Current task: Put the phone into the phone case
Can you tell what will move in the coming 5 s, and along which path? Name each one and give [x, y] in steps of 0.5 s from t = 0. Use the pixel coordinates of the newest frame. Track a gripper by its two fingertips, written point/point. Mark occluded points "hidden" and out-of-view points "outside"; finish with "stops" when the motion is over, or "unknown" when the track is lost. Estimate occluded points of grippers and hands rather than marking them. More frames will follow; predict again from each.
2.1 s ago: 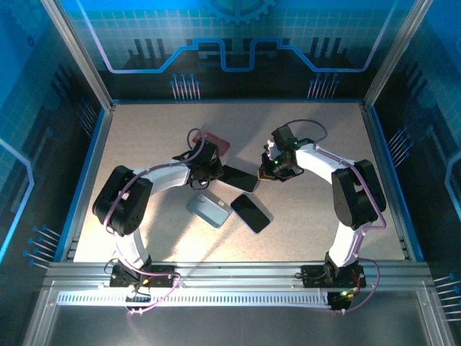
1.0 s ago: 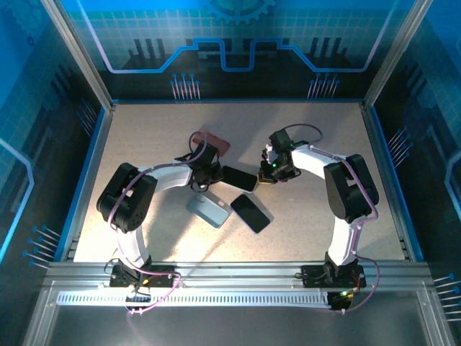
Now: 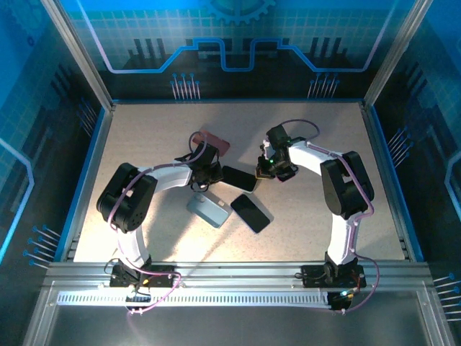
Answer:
black phone in pale case: [238, 179] [238, 179] [238, 179] [240, 176] [243, 173] [244, 172] [243, 171] [240, 166] [236, 155] [233, 148] [230, 144]
pink phone case: [212, 143] [212, 143] [212, 143] [212, 143] [212, 143] [212, 143] [212, 143] [211, 142] [208, 141] [205, 139] [203, 138]
robot's left gripper: [218, 178]/[218, 178] [218, 178]/[218, 178] [218, 178]/[218, 178] [222, 171]/[222, 171] [239, 156]/[239, 156] [234, 153]/[234, 153] [226, 164]/[226, 164] [222, 175]/[222, 175] [219, 176]/[219, 176] [217, 176]/[218, 176] [214, 177]/[214, 177]
robot's right gripper: [258, 177]/[259, 177] [257, 180]/[258, 180] [256, 182]/[257, 182] [256, 181]/[257, 181] [257, 189]/[258, 190] [253, 194]/[253, 194] [244, 193]/[245, 193] [241, 188]/[242, 188] [240, 173]/[240, 173] [234, 167]/[234, 167] [229, 165]/[229, 165]

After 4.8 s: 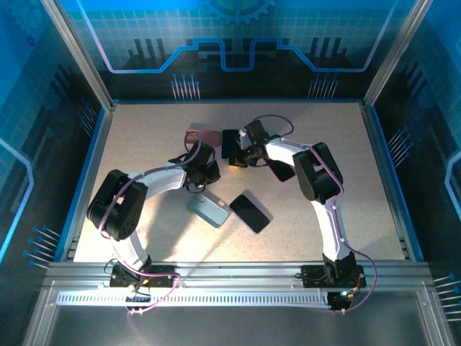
robot's left gripper: [216, 176]/[216, 176] [213, 177]/[214, 177] [202, 175]/[207, 172] [199, 175]/[205, 172] [200, 175]/[206, 172] stops
robot's right gripper: [229, 165]/[229, 165] [232, 167]/[233, 168] [276, 146]/[287, 149] [278, 162]/[293, 166] [275, 164]/[290, 168] [268, 171]/[286, 173] [262, 167]/[281, 165] [264, 168]/[283, 165] stops

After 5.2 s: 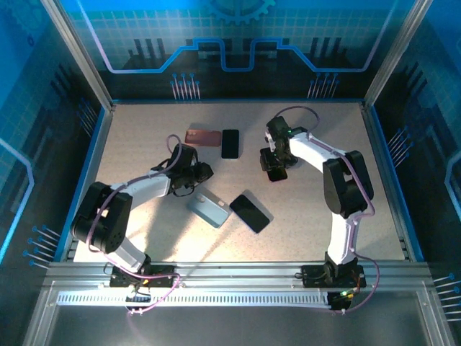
black phone with pink edge: [274, 164] [270, 172] [263, 176] [260, 176] [258, 177] [257, 168] [256, 150] [260, 147] [261, 146] [262, 147] [263, 153]
robot's left gripper: [204, 177]/[210, 173] [224, 171]/[231, 167] [240, 167]/[248, 163] [246, 169]/[252, 165] [251, 166]/[251, 166] [250, 162]/[251, 162] [244, 139]/[244, 139] [249, 137]/[250, 137] [249, 139]/[249, 139] [244, 146]/[247, 142] [224, 149]/[229, 144]
robot's right gripper: [267, 167]/[282, 164] [264, 174]/[278, 171] [256, 180]/[270, 176] [252, 179]/[265, 175] [250, 177]/[263, 174] [254, 171]/[270, 170] [266, 163]/[277, 170] [266, 155]/[273, 162] [268, 152]/[271, 157] [270, 152]/[270, 153] [273, 159]/[274, 160]

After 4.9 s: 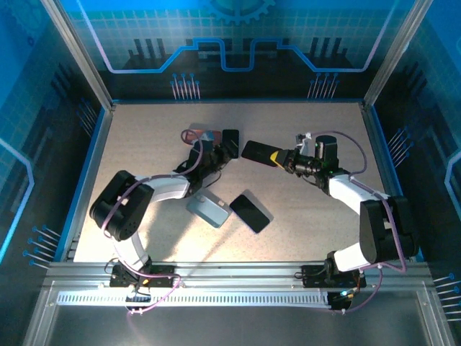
pink phone case: [203, 138] [203, 138] [203, 138] [203, 157] [219, 176] [224, 180] [224, 181] [224, 181] [224, 182] [226, 181] [230, 179]
black phone with pink edge: [262, 154] [265, 145] [267, 145] [268, 144] [270, 145] [265, 153] [258, 162] [249, 167] [239, 169] stops
robot's left gripper: [230, 150]/[235, 145] [209, 123]/[213, 120] [203, 138]/[206, 135] [199, 156]/[203, 153] [220, 179]/[223, 176] [220, 168]/[224, 165] [209, 157]/[215, 154] [194, 151]/[201, 148] [199, 167]/[204, 164] [202, 177]/[207, 174] [205, 184]/[210, 182]
robot's right gripper: [272, 157]/[273, 158] [275, 148]/[275, 149] [278, 148]/[279, 149] [278, 146]/[279, 147] [281, 146]/[281, 147] [275, 162]/[276, 163] [271, 161]/[273, 161] [255, 172]/[257, 173] [245, 171]/[246, 172] [243, 172]/[244, 173] [243, 179]/[245, 180]

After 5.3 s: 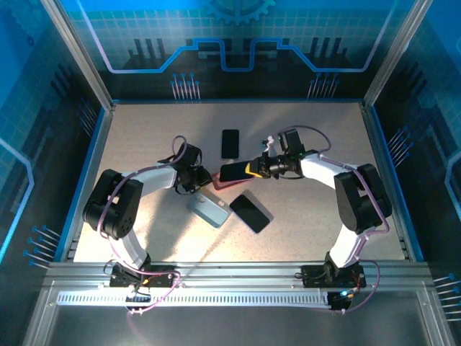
black phone with pink edge: [239, 171] [238, 174] [237, 177] [235, 177] stops

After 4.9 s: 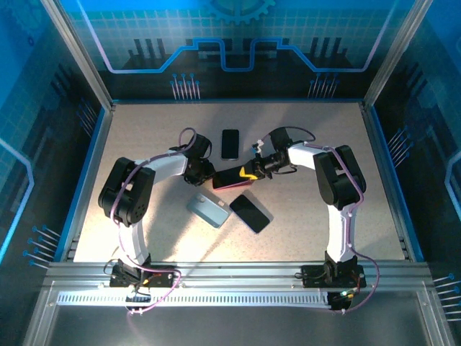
pink phone case: [232, 178] [232, 178] [234, 177] [236, 176] [237, 176] [240, 176] [241, 176] stops
black phone with pink edge: [232, 177] [232, 177] [234, 176] [236, 175] [237, 175] [240, 175] [241, 176] stops
robot's left gripper: [207, 180]/[211, 178] [208, 180]/[212, 177] [210, 177]/[214, 174] [212, 175]/[216, 172] [212, 175]/[216, 172] [212, 175]/[216, 172] [213, 175]/[217, 173] [218, 177]/[222, 175] [222, 179]/[226, 177] [227, 174]/[231, 171] [228, 177]/[232, 175]
robot's right gripper: [241, 176]/[242, 177] [241, 176]/[243, 177] [244, 176]/[247, 178] [243, 175]/[250, 178] [242, 174]/[252, 179] [243, 174]/[255, 179] [246, 176]/[259, 180] [249, 175]/[262, 179] [252, 175]/[261, 178] [261, 182]/[262, 183] [264, 181]/[265, 182]

